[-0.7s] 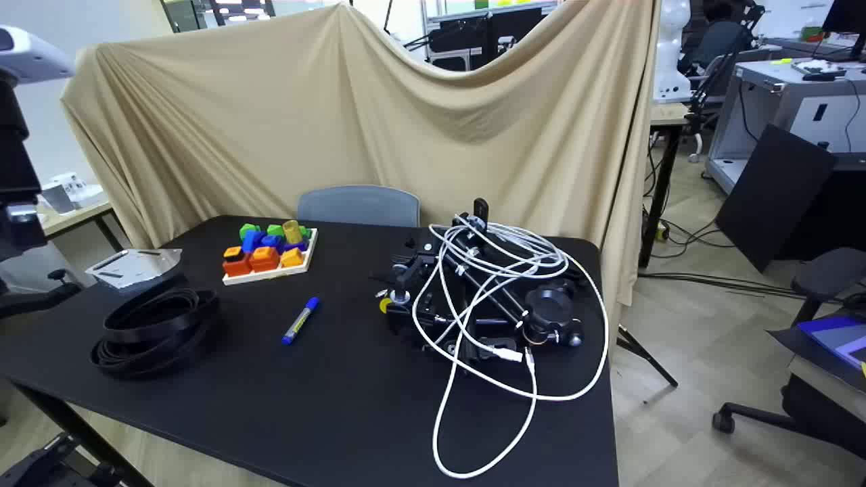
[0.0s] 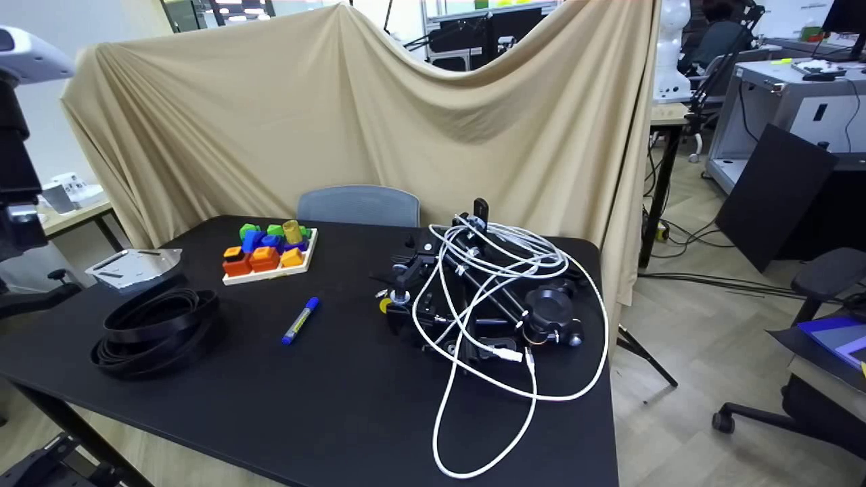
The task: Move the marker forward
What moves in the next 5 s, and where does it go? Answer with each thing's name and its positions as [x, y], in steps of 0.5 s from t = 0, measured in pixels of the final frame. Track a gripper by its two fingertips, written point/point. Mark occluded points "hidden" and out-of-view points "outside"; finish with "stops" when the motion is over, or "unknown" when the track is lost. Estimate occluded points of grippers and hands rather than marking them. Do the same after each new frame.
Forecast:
gripper: [34, 247]/[12, 255] [64, 241]/[40, 247] [216, 240]/[179, 241] [266, 245]/[217, 251] [278, 234]/[232, 241] [298, 262]/[255, 265] [316, 284]/[276, 284] [325, 299]/[287, 298] [319, 307]/[292, 307] [314, 308]/[305, 307] [310, 304]/[301, 303]

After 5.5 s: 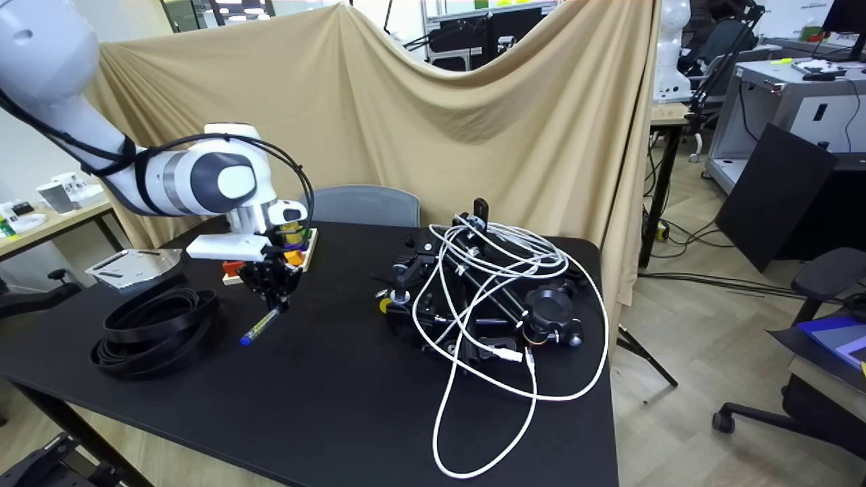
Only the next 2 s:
blue marker: [264, 322] [251, 347] [239, 358] stops
gripper: [285, 309]/[276, 308] [274, 332]/[265, 330] [260, 344]/[248, 341] [267, 339]/[238, 331] [262, 320]/[229, 312]

